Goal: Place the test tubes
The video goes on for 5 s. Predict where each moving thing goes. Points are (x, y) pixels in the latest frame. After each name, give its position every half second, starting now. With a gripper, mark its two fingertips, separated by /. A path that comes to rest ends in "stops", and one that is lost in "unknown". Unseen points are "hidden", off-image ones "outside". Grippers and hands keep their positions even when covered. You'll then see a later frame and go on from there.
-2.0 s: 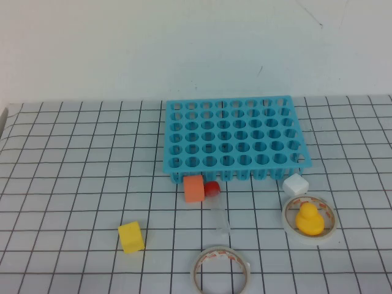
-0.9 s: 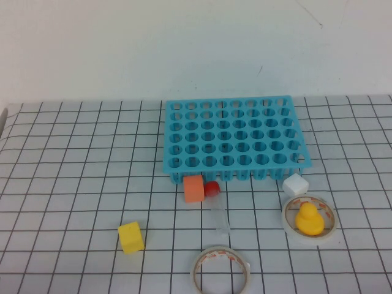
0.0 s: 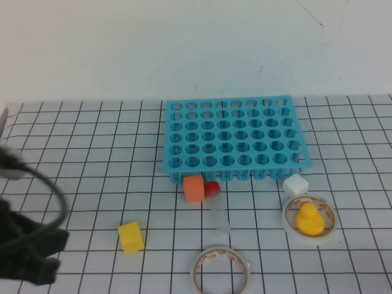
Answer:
clear test tube with red cap: (217, 208) (217, 208) (217, 208) (217, 208) (217, 208) hidden (254, 197) (220, 182) (196, 143) (177, 106) (170, 93)
left gripper: (66, 234)/(59, 263) (176, 211)/(191, 225) (198, 211)/(226, 222) (207, 217)/(237, 226) (207, 230)/(233, 236) (208, 234)/(222, 243) (225, 216)/(236, 225) (203, 202)/(219, 217) (187, 173)/(208, 184) (172, 139)/(197, 148) (166, 126)/(193, 135)
right gripper: outside outside outside outside outside outside outside outside (317, 167)/(329, 145) (212, 113)/(231, 86) (157, 84)/(176, 58)

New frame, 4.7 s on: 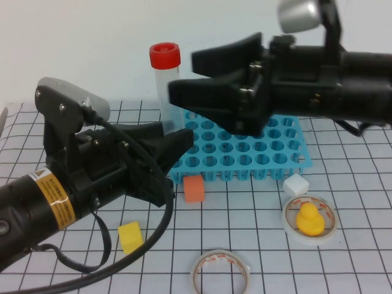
clear test tube with red cap: (170, 91) (171, 95) (175, 93) (203, 81) (235, 112) (245, 120) (249, 120) (242, 119) (193, 108) (166, 107) (170, 118)
left gripper: (165, 125)/(192, 134) (166, 127)/(194, 136) (159, 130)/(193, 146) (92, 170)/(108, 183) (23, 233)/(36, 242) (19, 252)/(32, 261) (31, 259)/(44, 269) (40, 265)/(54, 276) outside outside outside
right gripper: (170, 92)/(192, 62) (149, 79)/(165, 55) (145, 70)/(158, 49) (174, 54)/(191, 34) (208, 87)/(225, 64) (222, 95)/(239, 76) (231, 94)/(250, 81) (228, 92)/(248, 83) (177, 86)/(196, 76) (149, 88)/(167, 77) (154, 101)/(173, 90)

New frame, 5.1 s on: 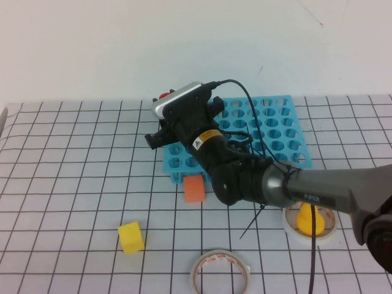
clear test tube with red cap: (170, 120) (174, 118) (174, 118) (174, 118) (175, 120) hidden hidden hidden (176, 134) stops
right gripper: (155, 103)/(174, 92) (160, 100)/(178, 91) (159, 100)/(178, 91) (160, 100)/(179, 92) (160, 102)/(179, 94) (162, 110)/(181, 102) (196, 120)/(212, 111) (251, 131)/(261, 120) (331, 181)/(337, 167) outside outside

